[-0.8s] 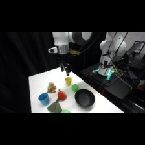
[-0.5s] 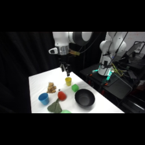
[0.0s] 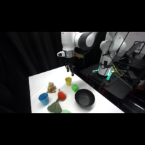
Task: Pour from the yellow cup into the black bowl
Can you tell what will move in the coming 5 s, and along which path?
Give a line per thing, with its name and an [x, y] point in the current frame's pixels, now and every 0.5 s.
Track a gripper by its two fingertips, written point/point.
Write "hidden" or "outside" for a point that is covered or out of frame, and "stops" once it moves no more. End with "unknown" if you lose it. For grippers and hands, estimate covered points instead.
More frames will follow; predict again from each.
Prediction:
yellow cup: [68, 81] [68, 81] [68, 82] [67, 81] [66, 79] [65, 74] [74, 82] [84, 90] [90, 90] [91, 90] [87, 89]
gripper: [68, 71]/[72, 76] [68, 75]/[71, 79] [68, 79]/[71, 84] [67, 82]/[68, 83] [66, 79]/[66, 80] [65, 74]/[65, 74] [73, 82]/[74, 82] [87, 90]/[88, 90] [93, 90]/[94, 90] [97, 89]/[98, 89] [92, 90]/[93, 90]

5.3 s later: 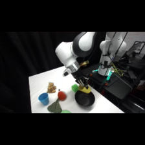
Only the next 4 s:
yellow cup: [85, 89] [77, 80] [65, 71] [62, 73] [63, 78] [63, 80] stops
gripper: [87, 88]/[88, 88] [79, 80]/[80, 80] [66, 71]/[66, 71] [62, 74]/[63, 74] [62, 78]/[62, 78] [63, 81]/[63, 81] [63, 81]/[63, 81] [64, 80]/[65, 84] [63, 76]/[64, 81]

